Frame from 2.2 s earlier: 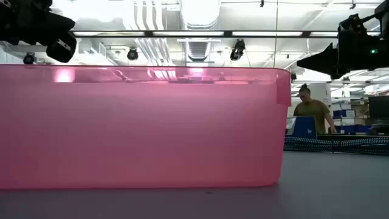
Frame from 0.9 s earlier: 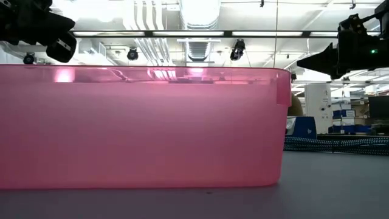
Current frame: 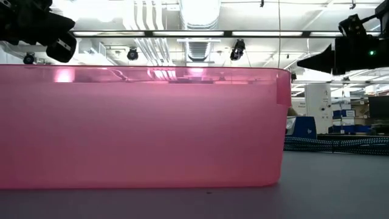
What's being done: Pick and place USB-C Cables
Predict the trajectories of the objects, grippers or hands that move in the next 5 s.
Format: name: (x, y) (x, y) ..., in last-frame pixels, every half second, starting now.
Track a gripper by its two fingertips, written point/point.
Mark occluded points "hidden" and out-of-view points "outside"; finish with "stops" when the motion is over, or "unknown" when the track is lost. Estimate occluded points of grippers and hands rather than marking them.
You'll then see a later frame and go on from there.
robot's left gripper: (74, 29)/(74, 29) (79, 32)/(79, 32) outside outside outside (127, 61)/(127, 61) (114, 94)/(114, 94) (89, 77)/(89, 77) (95, 80)/(95, 80) (79, 105)/(79, 105) (61, 123)/(61, 123)
robot's right gripper: (298, 71)/(298, 71) (297, 61)/(297, 61) (296, 28)/(296, 28) (276, 25)/(276, 25) (260, 25)/(260, 25) (253, 26)/(253, 26) stops

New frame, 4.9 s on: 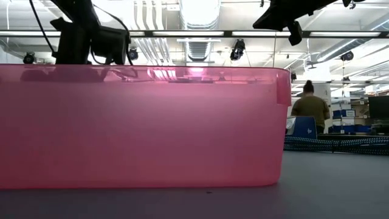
bundled light grey USB-C cable: hidden hidden hidden hidden hidden hidden (101, 8) (100, 22) (112, 32) (137, 41) (149, 64)
robot's left gripper: (60, 123)/(60, 123) (57, 123)/(68, 125) (49, 139)/(62, 144) (57, 143)/(62, 144) (63, 140)/(65, 140) (96, 87)/(97, 87) (116, 20)/(117, 18) (103, 26)/(102, 24) (114, 38)/(113, 36) (148, 39)/(148, 37) (153, 67)/(153, 66)
robot's right gripper: (253, 26)/(253, 26) (253, 26)/(253, 26) (253, 26)/(253, 26) (253, 26)/(253, 26) (253, 26)/(253, 26) (253, 26)/(253, 26) (248, 14)/(248, 14) outside outside outside outside

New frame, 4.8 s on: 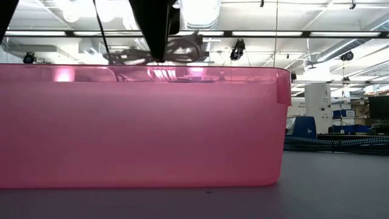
bundled light grey USB-C cable: (156, 53) (137, 80) hidden hidden hidden hidden hidden hidden hidden hidden hidden
robot's left gripper: (157, 58)/(157, 56) (137, 84)/(136, 83) (134, 107)/(133, 107) (128, 131)/(126, 132) (124, 142)/(121, 143) (125, 146)/(122, 148) (125, 146)/(121, 149) (129, 127)/(120, 131) (140, 46)/(139, 36) outside outside

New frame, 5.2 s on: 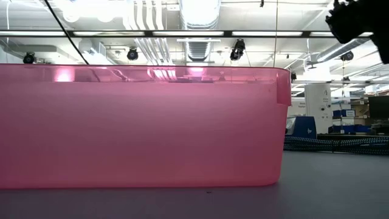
robot's right gripper: outside (340, 74)/(340, 74) (334, 109)/(339, 113) (308, 121)/(311, 126) (316, 150)/(318, 150) (317, 146)/(317, 146) (274, 69)/(275, 70) outside outside outside outside

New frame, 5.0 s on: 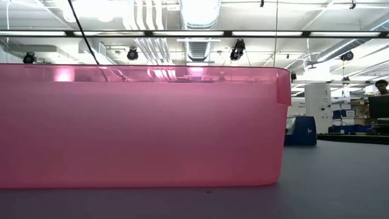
black and blue braided USB-C cable: hidden hidden hidden hidden (96, 23) (115, 52) (136, 81) hidden hidden hidden hidden
robot's left gripper: outside outside outside outside (85, 1)/outside (95, 66)/(93, 65) (125, 95)/(124, 95) (106, 117)/(105, 117) (112, 129)/(111, 129) (112, 138)/(110, 137) (107, 142)/(105, 141)

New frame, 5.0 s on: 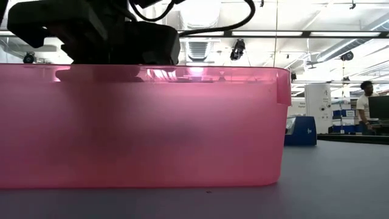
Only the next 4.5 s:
robot's left gripper: (107, 142)/(105, 141) (105, 143)/(102, 142) (107, 144)/(99, 141) (112, 91)/(104, 77) (76, 42)/(81, 28) (19, 71)/(33, 67) outside outside outside outside

